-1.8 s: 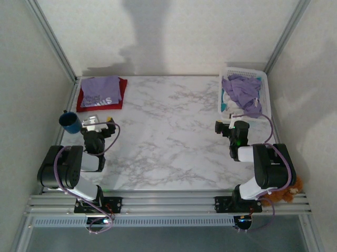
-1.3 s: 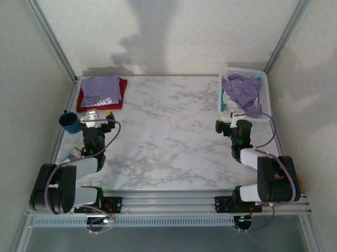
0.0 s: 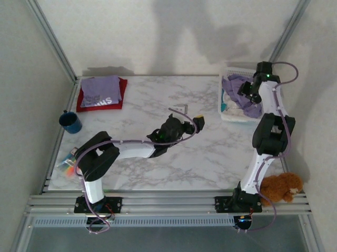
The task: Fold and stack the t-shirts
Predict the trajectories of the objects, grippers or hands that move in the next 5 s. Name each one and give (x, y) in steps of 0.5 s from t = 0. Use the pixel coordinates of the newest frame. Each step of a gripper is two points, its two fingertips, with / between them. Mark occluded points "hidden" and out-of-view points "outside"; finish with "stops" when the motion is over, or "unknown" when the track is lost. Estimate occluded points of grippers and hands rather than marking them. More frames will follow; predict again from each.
purple t-shirt: (243, 94) (241, 94) (235, 96) (226, 100) (216, 104) (215, 105) (215, 105) (208, 106) (188, 108) (168, 110) (168, 110)
left gripper: (185, 111)/(202, 116) (198, 112)/(208, 116) (190, 112)/(198, 117) (169, 112)/(177, 117) (147, 112)/(156, 117) (160, 116)/(166, 120) (180, 121)/(183, 124) (183, 124)/(184, 126) (158, 122)/(159, 125) (133, 121)/(134, 124) (129, 122)/(130, 125)
right gripper: (239, 91)/(251, 100) (239, 95)/(244, 99) (224, 99)/(226, 101) (199, 102)/(200, 105) (174, 106)/(175, 109) (187, 104)/(188, 107) (209, 102)/(210, 104) (221, 100)/(221, 103) (215, 101)/(216, 106) (210, 101)/(212, 108) (187, 119)/(198, 123)

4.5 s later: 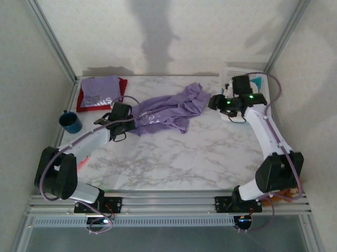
purple t-shirt: (168, 110) (168, 110) (168, 110) (166, 111) (162, 118) (158, 126) stops
left gripper: (133, 121)/(134, 124) (129, 122)/(130, 125) (129, 121)/(130, 123) (125, 103)/(125, 105) (124, 104)/(125, 107) (124, 110)/(126, 116) (141, 128)/(140, 138) (171, 142)/(166, 155) (179, 145)/(173, 157) (182, 145)/(176, 155) (175, 136)/(174, 138)
right gripper: (210, 101)/(212, 108) (187, 119)/(198, 123) (181, 124)/(187, 127) (197, 108)/(198, 110) (197, 113)/(198, 115) (194, 124)/(194, 127) (196, 121)/(197, 125) (198, 116)/(199, 118) (199, 114)/(200, 116) (199, 113)/(200, 115) (194, 109)/(195, 113)

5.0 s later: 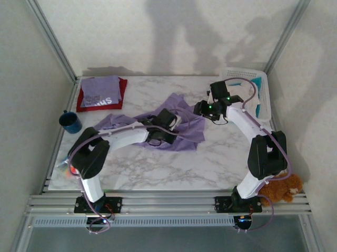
purple t-shirt: (157, 125) (134, 117) (132, 118) (130, 120) (128, 122) (140, 127) (151, 132) (158, 135) (159, 134) stops
left gripper: (175, 136)/(174, 138) (94, 100)/(95, 102) (94, 102)/(95, 103) (94, 103)/(95, 105) (94, 105)/(95, 107) (96, 113)/(96, 114) (97, 120)/(98, 122) (98, 125)/(99, 126) (97, 121)/(98, 122) (94, 107)/(95, 109) (97, 115)/(98, 117)
right gripper: (194, 109)/(195, 113) (190, 106)/(191, 108) (186, 103)/(187, 105) (182, 101)/(183, 103) (177, 99)/(179, 101) (183, 113)/(188, 115) (188, 127)/(198, 130) (192, 134)/(202, 137) (197, 127)/(200, 128) (208, 122)/(208, 124) (209, 140)/(211, 144)

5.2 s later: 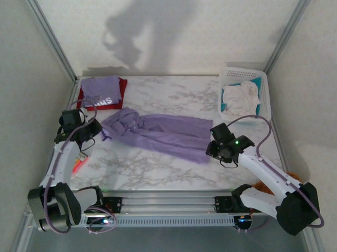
purple t-shirt: (159, 133) (159, 133) (159, 133) (158, 126) (152, 96) (153, 82) (165, 113) (156, 135) (157, 128) (158, 118) (158, 118)
left gripper: (100, 124)/(101, 126) (100, 124)/(101, 125) (101, 123)/(101, 125) (96, 112)/(97, 113) (71, 56)/(73, 57) (51, 36)/(53, 37) (46, 54)/(48, 56) (103, 77)/(104, 79) (114, 71)/(116, 75) (112, 60)/(116, 67) (105, 76)/(110, 84)
right gripper: (207, 151)/(211, 156) (207, 149)/(209, 153) (206, 146)/(208, 149) (211, 135)/(211, 136) (234, 85)/(233, 87) (274, 65)/(273, 67) (300, 84)/(299, 86) (218, 85)/(218, 87) (206, 80)/(206, 85) (204, 77)/(205, 84) (217, 103)/(219, 111)

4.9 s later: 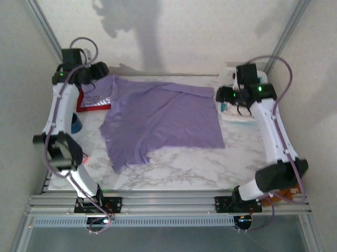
purple t-shirt: (158, 118) (158, 118) (158, 118) (159, 119) (160, 120) (161, 122) (163, 122) stops
left gripper: (103, 64)/(108, 72) (114, 124)/(118, 132) (114, 127)/(118, 134) (116, 135)/(119, 141) (117, 145)/(120, 148) (119, 154)/(121, 156) (117, 151)/(118, 152) (115, 147)/(116, 149) (114, 143)/(115, 145) (114, 139)/(115, 140) (114, 134)/(116, 135)
right gripper: (217, 93)/(218, 101) (216, 144)/(224, 150) (217, 143)/(221, 146) (218, 145)/(220, 148) (218, 148)/(220, 150) (219, 151)/(220, 153) (221, 153)/(223, 155) (224, 155)/(225, 157) (225, 154)/(226, 156) (223, 149)/(224, 150) (222, 143)/(223, 144)

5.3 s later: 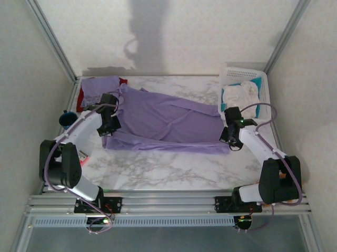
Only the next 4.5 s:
left gripper: (114, 131)/(116, 132) (114, 127)/(115, 128) (111, 125)/(116, 124) (110, 121)/(116, 117) (109, 130)/(116, 125) (109, 136)/(116, 131) (110, 135)/(118, 130) (112, 108)/(118, 103) (113, 119)/(120, 113) (118, 126)/(125, 121)
right gripper: (221, 140)/(222, 141) (219, 136)/(220, 137) (218, 132)/(222, 135) (212, 131)/(220, 136) (173, 136)/(183, 139) (146, 141)/(157, 144) (136, 141)/(146, 143) (143, 119)/(149, 122) (141, 118)/(148, 121) (137, 123)/(146, 126)

